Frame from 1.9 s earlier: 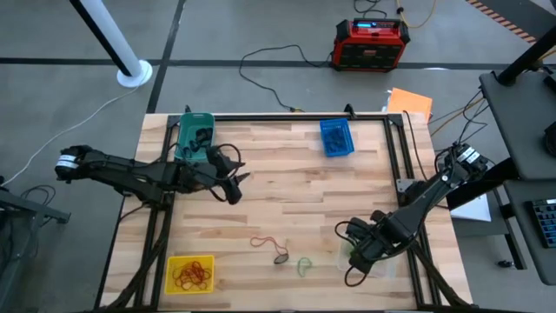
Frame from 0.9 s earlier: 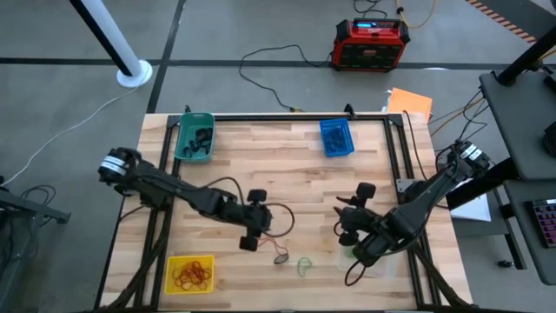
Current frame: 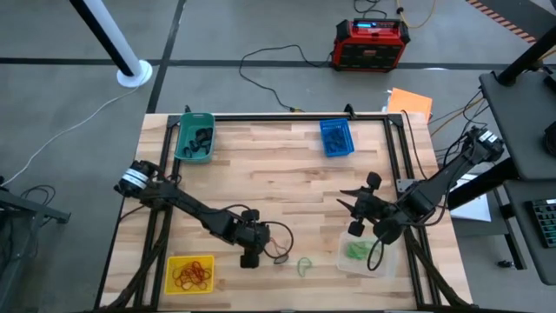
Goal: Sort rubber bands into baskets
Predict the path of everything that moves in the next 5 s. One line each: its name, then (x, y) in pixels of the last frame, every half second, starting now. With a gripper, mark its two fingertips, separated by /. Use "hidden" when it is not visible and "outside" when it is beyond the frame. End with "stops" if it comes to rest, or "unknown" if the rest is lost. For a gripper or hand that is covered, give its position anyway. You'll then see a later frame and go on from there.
robot's left gripper: (262, 238)/(262, 247) (262, 241)/(262, 242) (262, 241)/(262, 241) (266, 239)/(266, 239) (266, 236)/(266, 236) (256, 233)/(256, 233) (222, 252)/(222, 252) (187, 270)/(187, 270) (203, 281)/(203, 281) (197, 273)/(197, 273) (200, 264)/(201, 268)

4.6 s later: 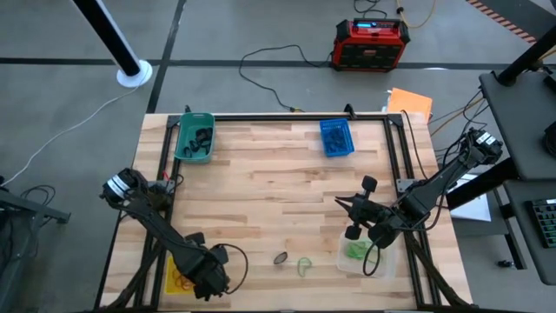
robot's left gripper: (200, 268)/(200, 268) (204, 262)/(205, 268) (259, 235)/(260, 243) (281, 248)/(281, 256) (281, 249)/(281, 258) (283, 249)/(283, 256) (280, 249)/(281, 256) (281, 253)/(281, 257) (280, 256)/(280, 256) (274, 239)/(274, 239) (223, 152)/(223, 152)

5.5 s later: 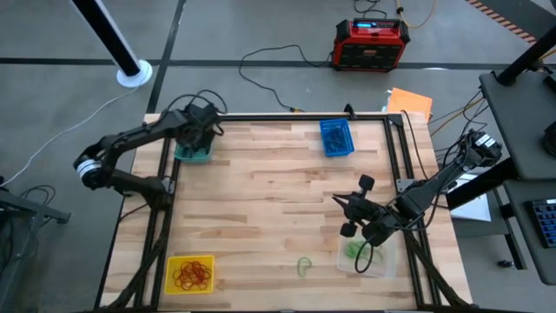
green rubber band: (304, 266) (304, 266) (304, 266) (304, 266) (304, 266) hidden hidden hidden hidden (357, 253) hidden
robot's left gripper: (186, 126)/(186, 126) (198, 135)/(204, 138) (244, 187)/(247, 194) (252, 205)/(255, 213) (255, 206)/(258, 213) (255, 205)/(258, 213) (254, 206)/(258, 214) (255, 213)/(258, 221) (255, 216)/(258, 224) (257, 217)/(260, 225) (262, 219)/(265, 227)
robot's right gripper: (333, 197)/(333, 196) (333, 196)/(333, 196) (327, 197)/(328, 197) (313, 216)/(313, 216) (306, 249)/(306, 248) (302, 261)/(302, 261) (304, 263)/(304, 254) (305, 260)/(305, 258) (317, 254)/(317, 254) (357, 244)/(358, 242) (345, 242)/(349, 234)

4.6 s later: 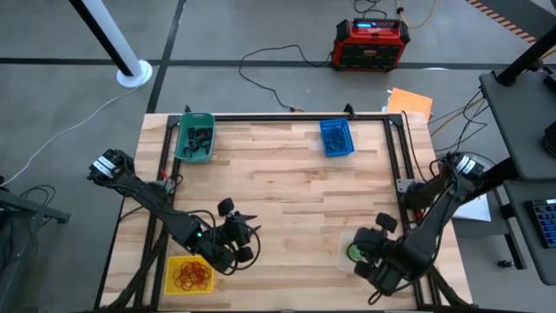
robot's left gripper: (257, 217)/(261, 225) (269, 224)/(271, 233) (243, 199)/(243, 209) (225, 170)/(226, 179) (206, 162)/(207, 170) (211, 169)/(213, 176) (217, 172)/(219, 179) (219, 173)/(221, 180) stops
robot's right gripper: (360, 244)/(361, 240) (336, 243)/(339, 234) (322, 221)/(324, 216) (316, 205)/(317, 200) (348, 190)/(348, 185) (360, 187)/(361, 183) (392, 162)/(393, 157) (378, 169)/(380, 164) (377, 170)/(379, 166) (354, 165)/(355, 161) (351, 170)/(352, 167)

